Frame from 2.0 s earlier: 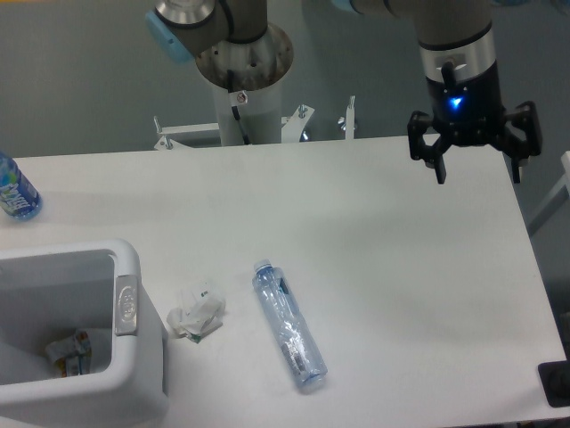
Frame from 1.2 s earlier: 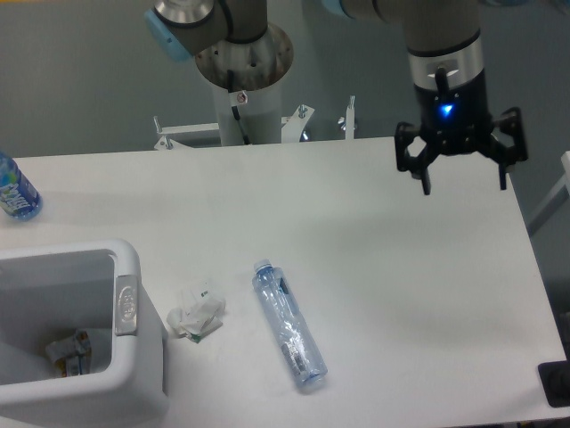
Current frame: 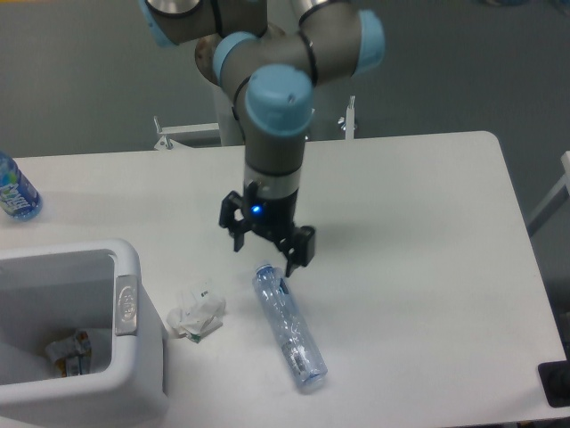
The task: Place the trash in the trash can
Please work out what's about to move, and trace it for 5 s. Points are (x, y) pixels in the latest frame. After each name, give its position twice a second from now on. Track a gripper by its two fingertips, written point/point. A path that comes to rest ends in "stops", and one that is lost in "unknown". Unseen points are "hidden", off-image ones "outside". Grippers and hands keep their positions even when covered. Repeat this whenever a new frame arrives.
crumpled white wrapper: (197, 315) (197, 315) (197, 315) (195, 316) (196, 317) (204, 318) (213, 319) (270, 324) (320, 310) (274, 283) (145, 289)
gripper: (289, 271)/(242, 248) (243, 294)/(204, 267) (228, 305)/(188, 280) (223, 311)/(184, 286) (213, 306)/(204, 301) (211, 303)/(211, 303) (237, 307)/(237, 307) (288, 317)/(288, 317) (347, 289)/(347, 289) (308, 249)/(308, 249) (165, 269)/(165, 269)

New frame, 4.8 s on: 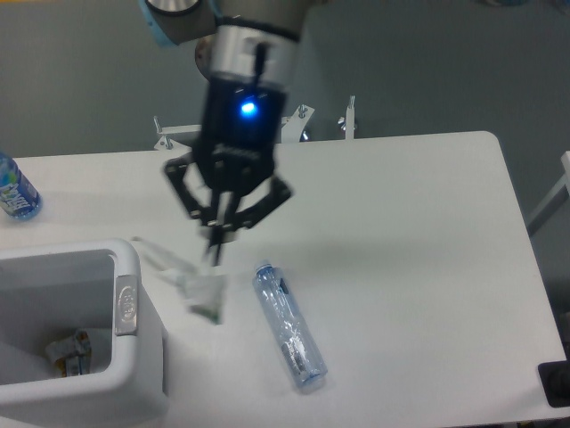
crumpled white wrapper: (189, 282) (57, 305) (69, 320) (82, 335) (92, 347) stops
gripper: (215, 257)/(215, 257) (95, 289)/(95, 289) (104, 298)/(32, 269) (121, 295)/(44, 271) (258, 294)/(183, 297) (348, 328)/(287, 344) (347, 352)/(294, 367) (338, 357)/(288, 371) (329, 359)/(281, 371) (332, 357)/(284, 369) (324, 357)/(290, 366)

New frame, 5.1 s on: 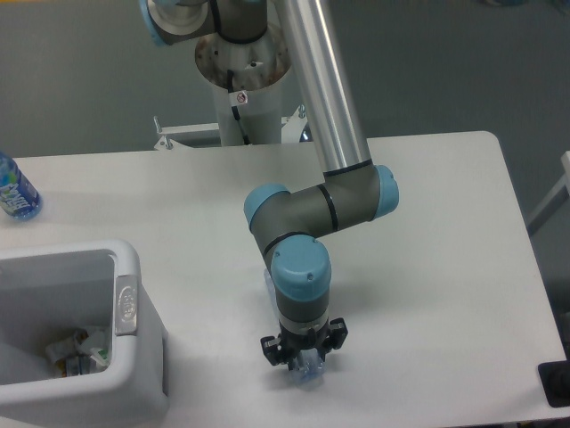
clear empty plastic bottle: (292, 324) (293, 318) (307, 325) (307, 326) (237, 312) (140, 313) (75, 328) (32, 344) (49, 365) (27, 368) (27, 368)
gripper: (323, 357)/(290, 365) (320, 356)/(292, 363) (339, 365)/(306, 372) (359, 362)/(314, 368) (280, 333)/(227, 333) (165, 341)/(107, 334) (85, 365)/(27, 351) (42, 378)/outside (60, 359)/outside (246, 323)/(145, 329) (394, 253)/(309, 262)

